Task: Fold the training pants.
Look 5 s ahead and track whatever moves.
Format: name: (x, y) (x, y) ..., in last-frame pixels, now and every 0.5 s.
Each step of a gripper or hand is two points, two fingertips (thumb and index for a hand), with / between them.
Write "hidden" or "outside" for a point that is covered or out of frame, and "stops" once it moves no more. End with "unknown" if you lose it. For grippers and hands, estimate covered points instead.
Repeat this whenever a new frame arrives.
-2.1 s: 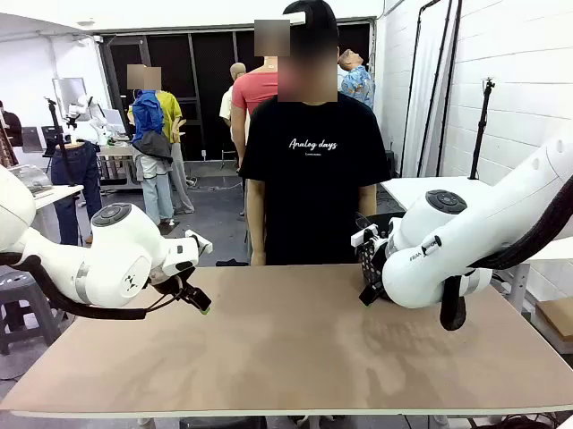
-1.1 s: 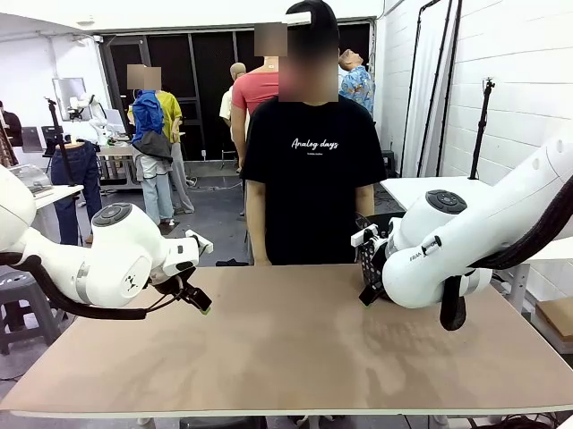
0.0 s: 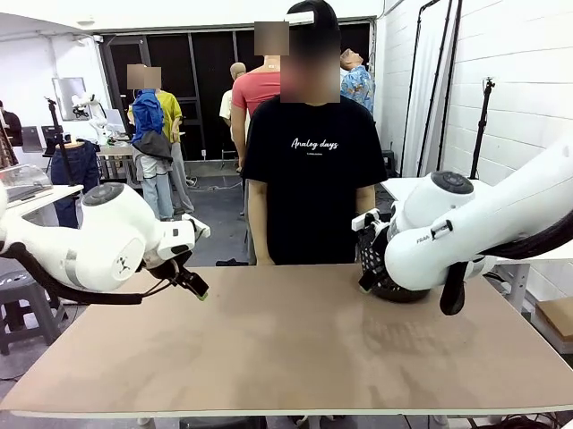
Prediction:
gray training pants: (400, 262) (400, 262) (400, 262) (400, 262) (400, 262) (400, 262) (400, 262) (400, 256) (395, 204) (355, 96) (277, 154)
hand on the left: (273, 280)/(269, 290) (271, 280)/(266, 290) (271, 280)/(266, 290) (276, 277)/(271, 288) (306, 251)/(304, 260) (372, 201)/(382, 200) (392, 230)/(399, 235) (404, 243)/(409, 252) (382, 171)/(385, 174) (324, 63)/(323, 49) (250, 102)/(245, 94)
hand on the right: outside outside outside (352, 261)/(356, 273) (352, 262)/(356, 273) (354, 261)/(358, 272) (354, 259)/(357, 270) (354, 258)/(357, 269) (357, 257)/(361, 268) (353, 251)/(357, 262) (336, 217)/(339, 232)
robot's left gripper: (202, 294)/(177, 280) (195, 266)/(169, 252) (192, 247)/(165, 231) (190, 239)/(163, 222) stops
robot's right gripper: (389, 270)/(364, 286) (398, 241)/(371, 256) (399, 222)/(372, 239) stops

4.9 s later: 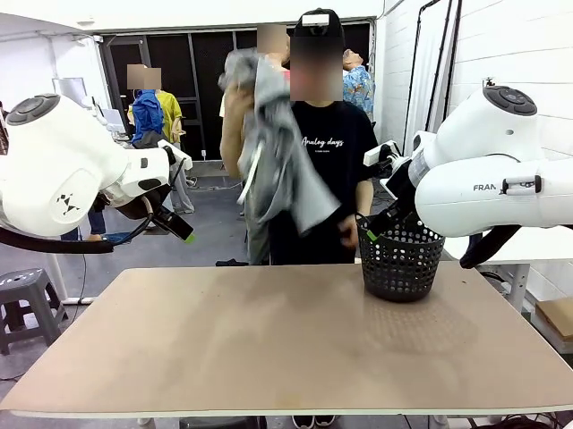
gray training pants: (276, 150) (284, 171) (292, 191) (264, 189) (266, 217) (272, 236) (294, 259) (303, 277) (295, 284) (298, 296) (294, 296)
hand on the left: (251, 92)/(245, 82) (247, 142)/(243, 141) (244, 191)/(241, 199) (246, 177)/(239, 184) (249, 164)/(247, 173) (260, 168)/(258, 178) (276, 209)/(275, 221) (276, 216)/(274, 228) (260, 211)/(258, 221) (260, 227)/(258, 235) (250, 228)/(250, 236)
hand on the right: (339, 227)/(343, 243) (321, 177)/(322, 189) (303, 128)/(301, 136) (283, 112)/(279, 120) (281, 144)/(279, 152) (295, 216)/(292, 225) (330, 223)/(329, 234) (338, 226)/(337, 235) (336, 215)/(330, 223) (342, 229)/(336, 237) (339, 225)/(334, 233)

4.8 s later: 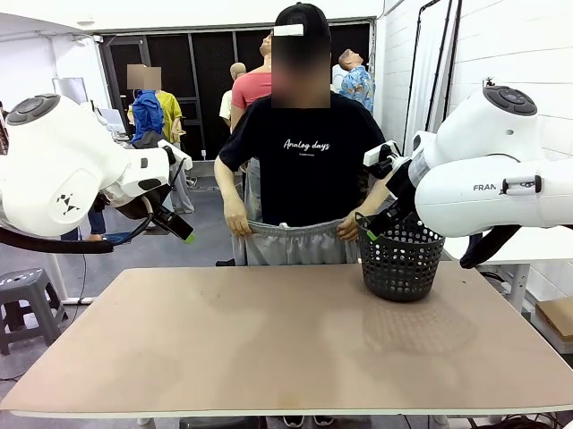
gray training pants: (295, 295) (292, 298) (287, 238) (278, 185) (277, 184) (286, 205) (293, 207) (290, 198) (286, 188) (285, 181) (279, 182)
hand on the left: (249, 224)/(250, 234) (252, 233)/(251, 240) (240, 158)/(241, 167) (215, 83)/(214, 98) (223, 63)/(227, 70) (257, 78)/(265, 73) (262, 86)/(267, 78) (261, 80)/(263, 75) (272, 71)/(271, 74) (289, 64)/(288, 73) (280, 66)/(278, 75)
hand on the right: (343, 222)/(338, 231) (334, 229)/(329, 237) (331, 154)/(326, 163) (325, 79)/(318, 92) (308, 52)/(298, 73) (295, 70)/(287, 92) (303, 85)/(297, 97) (312, 82)/(307, 93) (314, 117)/(310, 130) (312, 177)/(306, 194) (314, 201)/(310, 211)

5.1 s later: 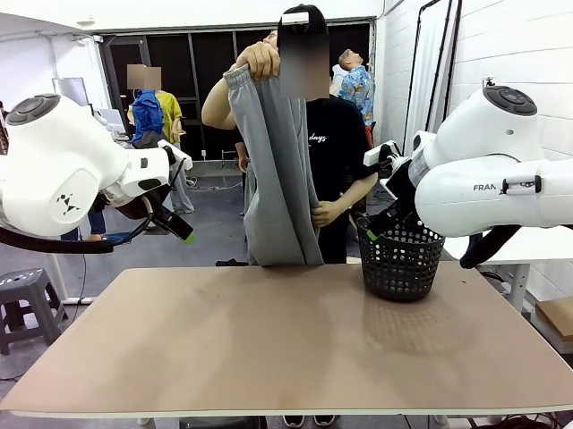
gray training pants: (278, 182) (286, 183) (289, 198) (282, 200) (275, 200) (267, 199) (260, 198) (268, 197) (275, 193) (279, 187) (280, 191)
hand on the left: (278, 66)/(276, 76) (296, 70)/(296, 81) (291, 107)/(285, 125) (278, 111)/(275, 126) (268, 111)/(266, 124) (261, 104)/(257, 116) (254, 97)/(248, 108) (278, 99)/(270, 113) (303, 92)/(289, 113) (303, 79)/(289, 100) (302, 88)/(288, 105)
hand on the right: (314, 205)/(311, 213) (321, 159)/(319, 170) (308, 103)/(299, 114) (300, 106)/(292, 121) (300, 111)/(296, 126) (314, 119)/(319, 125) (328, 128)/(341, 124) (343, 188)/(352, 193) (357, 238)/(362, 249) outside outside

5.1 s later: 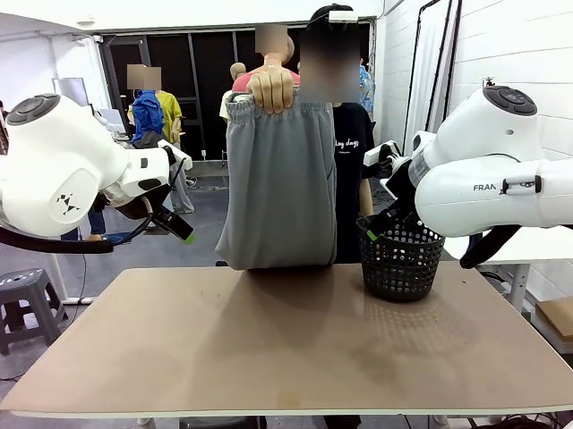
gray training pants: (280, 192) (280, 196) (282, 201) (283, 206) (283, 211) (284, 213) (287, 215) (289, 216) stops
hand on the left: (302, 91)/(287, 107) (302, 97)/(287, 117) (309, 107)/(292, 130) (317, 115)/(294, 140) (324, 122)/(294, 148) (328, 125)/(296, 151) (331, 128)/(300, 153) (335, 131)/(304, 156) (334, 134)/(306, 156) (332, 138)/(306, 159) (332, 139)/(307, 161)
robot's left gripper: (190, 239)/(163, 223) (190, 240)/(163, 222) (174, 254)/(165, 226) (159, 269)/(162, 242) (164, 271)/(168, 245) (179, 263)/(182, 236) (201, 271)/(208, 244) (211, 264)/(217, 239) (223, 258)/(226, 233) (237, 249)/(238, 224) (253, 232)/(254, 209)
robot's right gripper: (399, 218)/(371, 236) (399, 216)/(373, 234) (408, 212)/(396, 239) (405, 224)/(403, 251) (405, 222)/(404, 249) (384, 226)/(383, 253) (364, 225)/(363, 252) (353, 228)/(352, 254) (347, 230)/(346, 254) (335, 222)/(334, 247) (325, 210)/(325, 236)

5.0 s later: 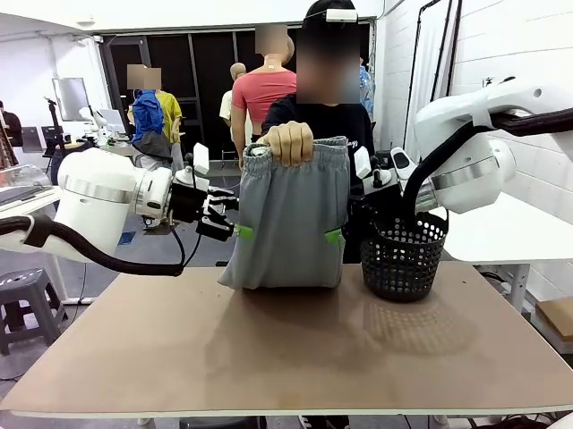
gray training pants: (291, 221) (289, 222) (290, 222) (290, 223) (290, 224) (290, 225) (290, 227) (290, 229) stops
hand on the left: (332, 139)/(307, 161) (330, 141)/(304, 164) (332, 141)/(308, 163) (335, 140)/(309, 164) (337, 139)/(309, 165) (337, 139)/(310, 167) (334, 139)/(311, 168) (331, 139)/(313, 170) (315, 144)/(300, 164) (294, 151)/(281, 154) outside
robot's left gripper: (253, 232)/(254, 209) (257, 221)/(257, 200) (263, 219)/(266, 199) (263, 213)/(268, 193) (269, 209)/(273, 190) (276, 204)/(278, 193) (279, 201)/(279, 198) stops
robot's right gripper: (325, 210)/(325, 236) (322, 199)/(323, 226) (323, 193)/(326, 220) (322, 186)/(326, 212) (321, 181)/(323, 206) (313, 185)/(315, 198) (313, 193)/(313, 195) stops

